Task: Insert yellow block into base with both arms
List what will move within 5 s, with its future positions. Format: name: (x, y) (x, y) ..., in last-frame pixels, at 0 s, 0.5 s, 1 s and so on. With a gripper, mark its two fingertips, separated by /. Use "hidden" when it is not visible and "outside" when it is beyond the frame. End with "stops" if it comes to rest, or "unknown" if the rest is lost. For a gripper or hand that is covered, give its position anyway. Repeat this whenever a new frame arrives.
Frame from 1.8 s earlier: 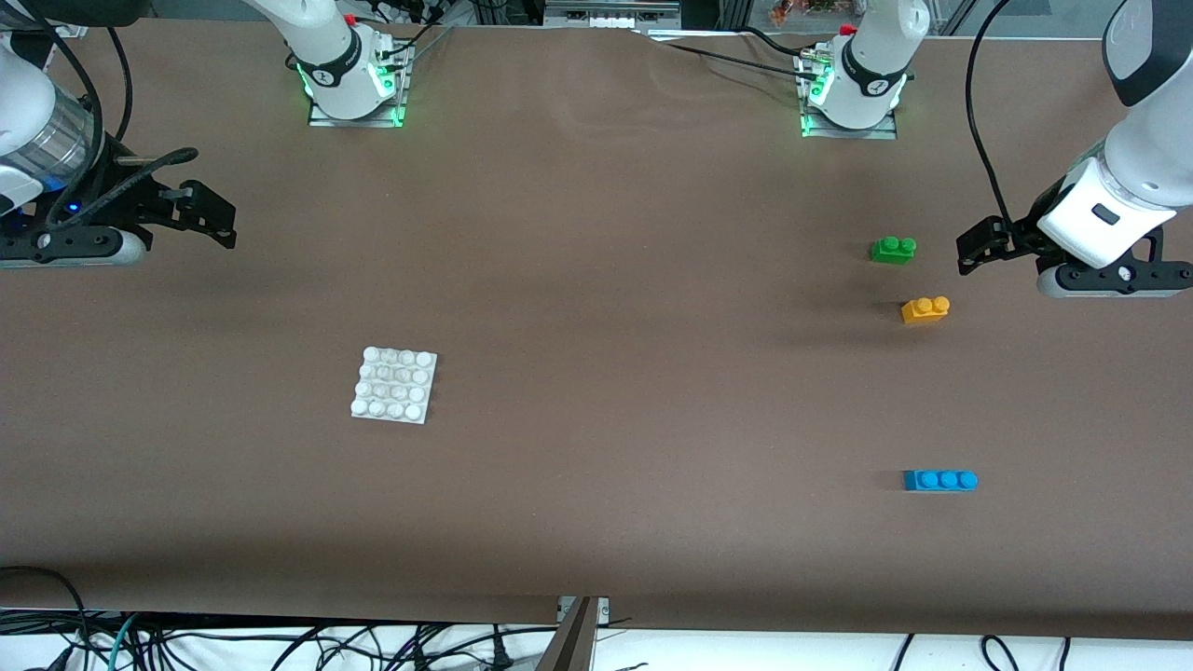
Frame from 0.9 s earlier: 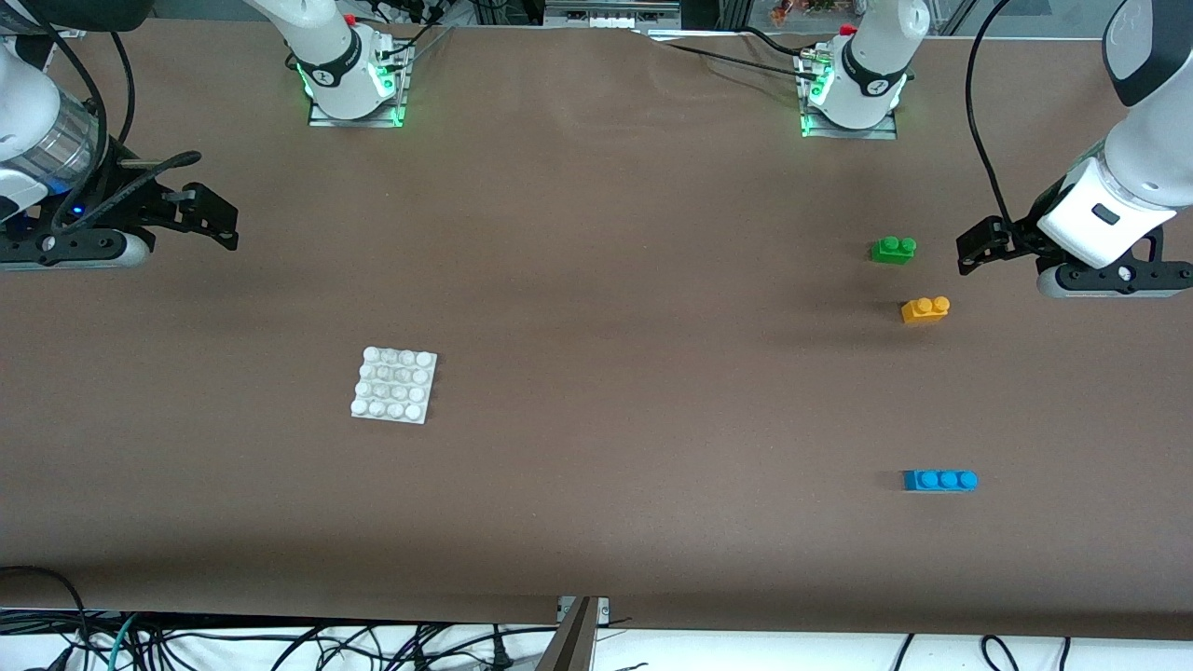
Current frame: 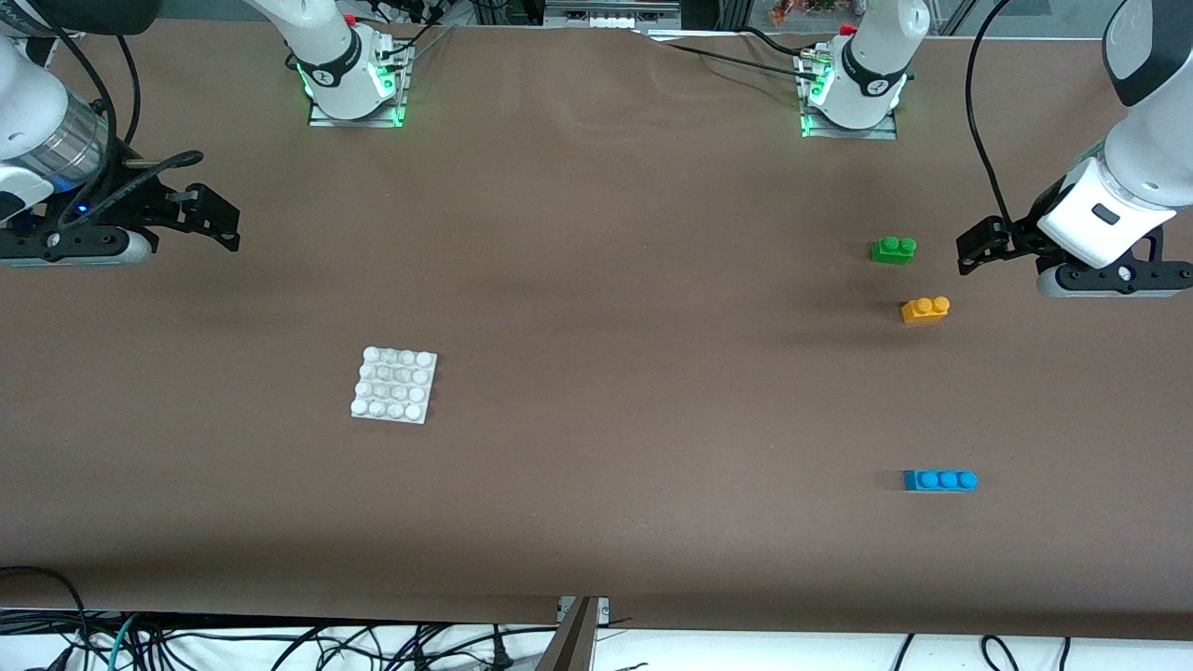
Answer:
robot's right gripper: (162, 247)/(235, 245) (161, 247)/(234, 246) (161, 247)/(235, 246) (162, 250)/(235, 249) (236, 313)/(295, 316) (291, 345)/(339, 358) (329, 354)/(373, 369) (339, 361)/(382, 375) (344, 368)/(386, 382) (354, 372)/(389, 384) (364, 377)/(394, 386)

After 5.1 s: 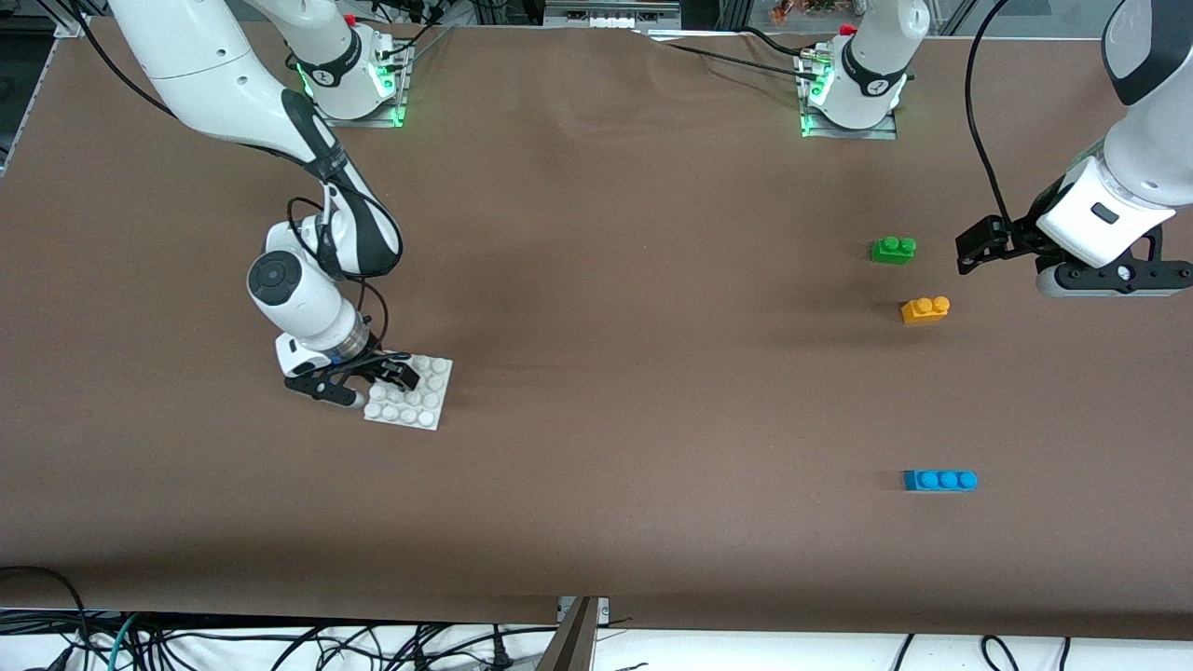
white studded base: (408, 391) (455, 385) (508, 386) (576, 378) (621, 367) (641, 360) stops
robot's left gripper: (963, 267)/(1035, 266) (963, 267)/(1035, 266) (963, 267)/(1035, 266) (963, 267)/(1035, 266) (963, 267)/(1035, 266) (963, 267)/(1035, 266) (961, 267)/(1032, 266) (965, 276)/(1033, 275) (979, 296)/(1040, 296) (937, 314)/(989, 314) (917, 305)/(966, 304)
robot's right gripper: (372, 377)/(403, 386) (416, 375)/(448, 379) (467, 381)/(499, 383) (539, 373)/(572, 376) (584, 362)/(617, 363) (603, 355)/(637, 355) (600, 360)/(640, 365) (497, 357)/(552, 367) (261, 272)/(328, 271) (184, 223)/(255, 222) (164, 228)/(235, 230)

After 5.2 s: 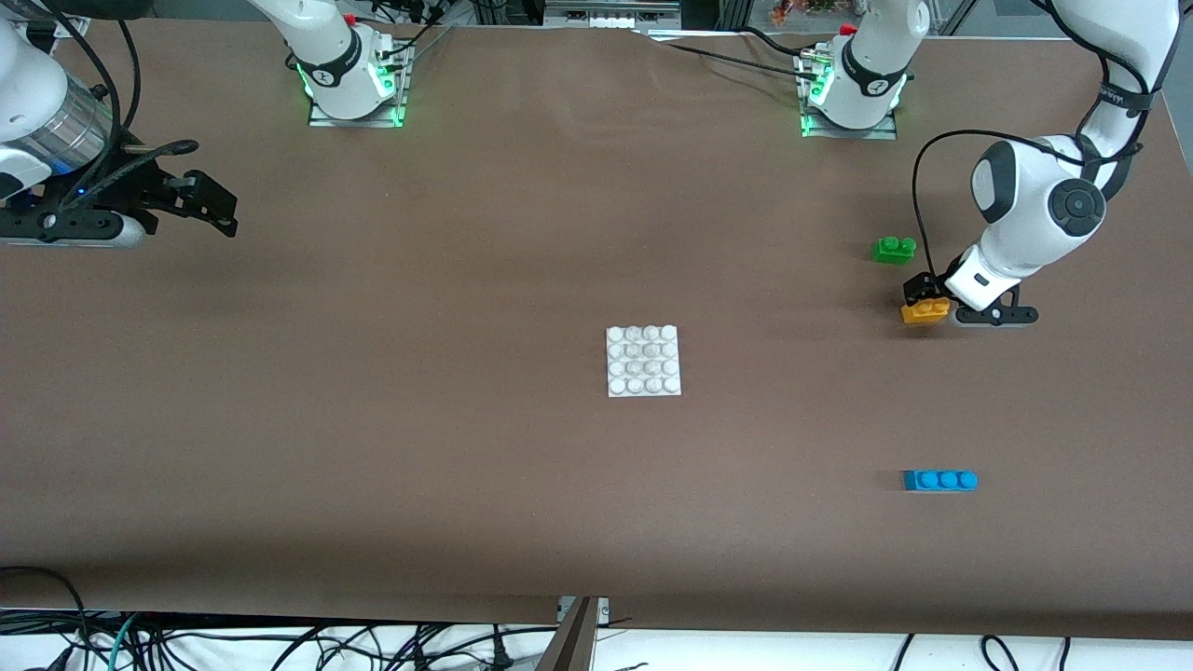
yellow block: (925, 309) (925, 309) (925, 311) hidden hidden hidden hidden hidden (646, 347) stops
robot's left gripper: (910, 301)/(958, 301) (905, 305)/(952, 305) (909, 308)/(942, 308) (912, 304)/(947, 305) (853, 286)/(892, 291) (735, 301)/(775, 309) (658, 325)/(694, 332) (637, 339)/(673, 346) (629, 338)/(664, 345) stops
robot's right gripper: (161, 229)/(233, 231) (147, 230)/(221, 234) (143, 230)/(218, 234) (138, 230)/(214, 234) (137, 230)/(213, 234) (136, 230)/(212, 234) (136, 230)/(212, 234) (136, 230)/(212, 234) (135, 234)/(211, 238) (152, 241)/(223, 243) (153, 241)/(224, 243)

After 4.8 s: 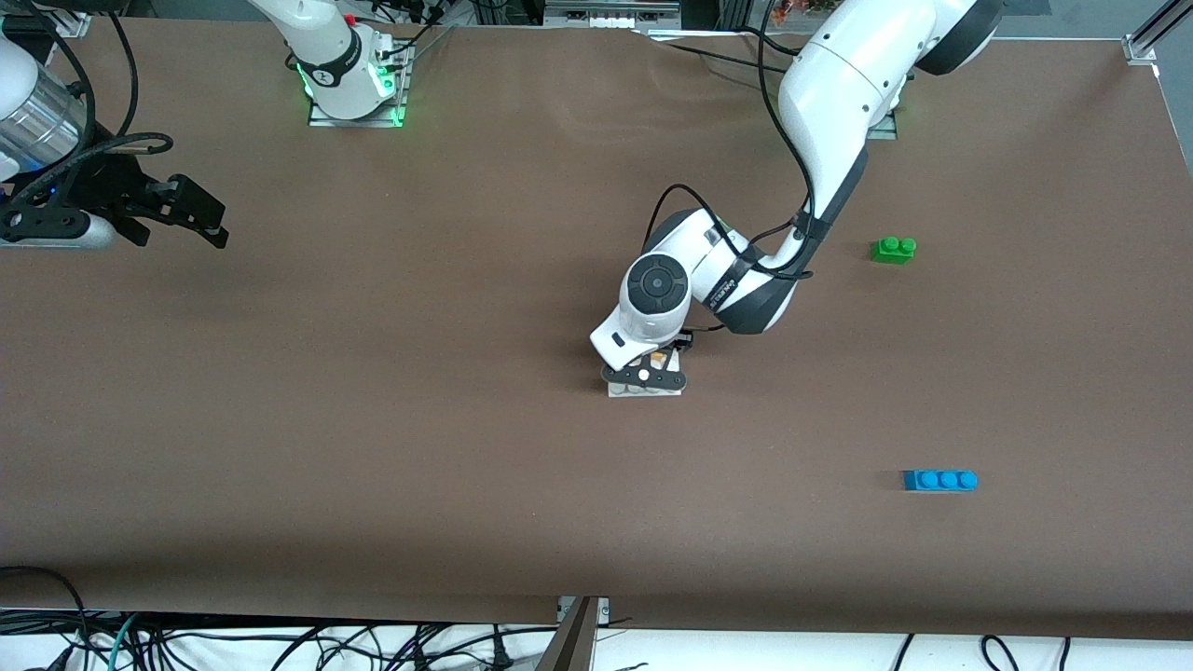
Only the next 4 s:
robot's left gripper: (627, 342)/(662, 346) (625, 344)/(659, 348) (623, 346)/(658, 350) (625, 343)/(674, 347) (696, 341)/(756, 336) (842, 321)/(910, 314) (971, 253)/(1049, 260) (980, 245)/(1053, 250) (998, 243)/(1071, 246)

